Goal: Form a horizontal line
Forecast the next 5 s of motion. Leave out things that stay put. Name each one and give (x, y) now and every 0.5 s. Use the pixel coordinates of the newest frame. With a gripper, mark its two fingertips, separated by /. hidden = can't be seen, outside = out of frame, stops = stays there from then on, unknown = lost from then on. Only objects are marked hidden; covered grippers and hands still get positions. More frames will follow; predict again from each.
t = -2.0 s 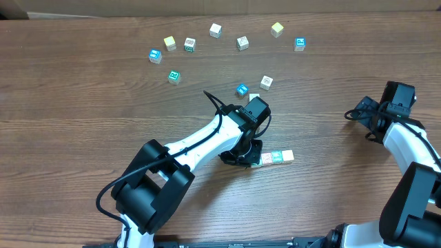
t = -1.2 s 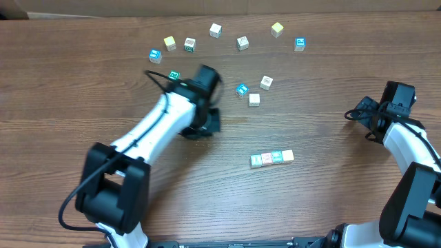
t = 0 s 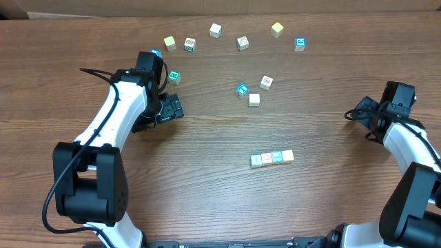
robot's left gripper: (146, 127)/(176, 116) (146, 105)/(176, 97) (137, 116)/(167, 111) (129, 134)/(160, 128) (125, 148)/(155, 141) (122, 154)/(153, 146) (117, 161)/(148, 151) (110, 148)/(146, 143) stops

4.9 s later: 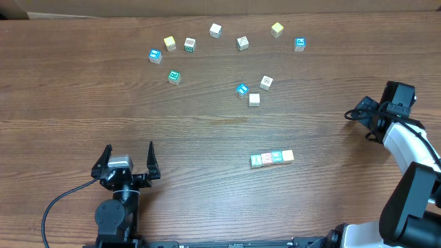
robot's right gripper: (363, 109)/(391, 128) (363, 109)/(391, 128) (363, 109)/(391, 128) (363, 110)/(391, 129) (354, 102)/(384, 119) (317, 95)/(350, 105) (308, 99)/(340, 108) (306, 117)/(338, 121) (309, 133)/(341, 136) (310, 142)/(343, 144) (312, 142)/(345, 143)

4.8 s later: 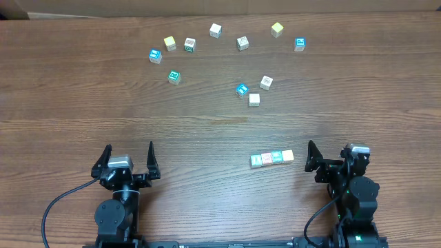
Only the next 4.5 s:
robot's right gripper: (312, 143)/(345, 145) (315, 138)/(350, 138) (314, 138)/(350, 136) (308, 141)/(344, 134) stops

